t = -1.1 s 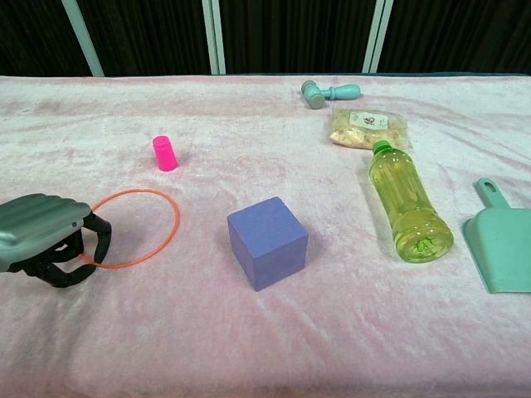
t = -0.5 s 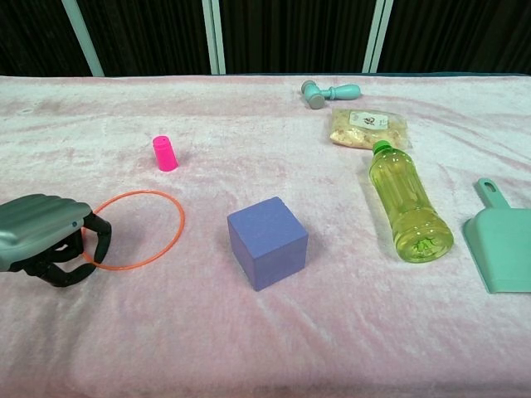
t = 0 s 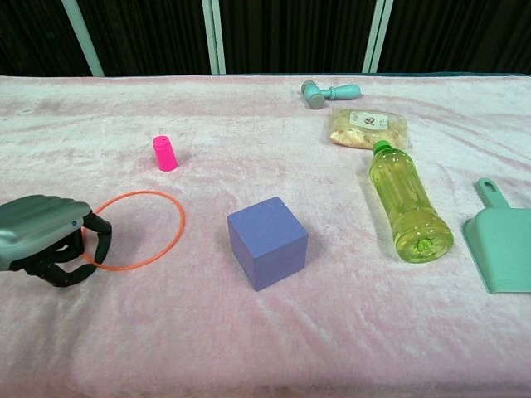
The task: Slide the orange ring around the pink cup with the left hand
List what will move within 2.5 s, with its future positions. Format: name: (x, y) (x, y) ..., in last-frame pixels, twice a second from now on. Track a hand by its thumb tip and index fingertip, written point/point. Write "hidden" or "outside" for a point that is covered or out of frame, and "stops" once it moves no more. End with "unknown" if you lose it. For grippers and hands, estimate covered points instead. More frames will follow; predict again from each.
orange ring: (133, 231) (134, 219) (145, 181) (152, 134) (164, 140) (177, 167)
robot hand: (94, 266)/(98, 262) (95, 250)/(99, 245) (104, 211)/(108, 206) (114, 161)/(117, 156) (132, 163)/(135, 158) (144, 180)/(152, 172)

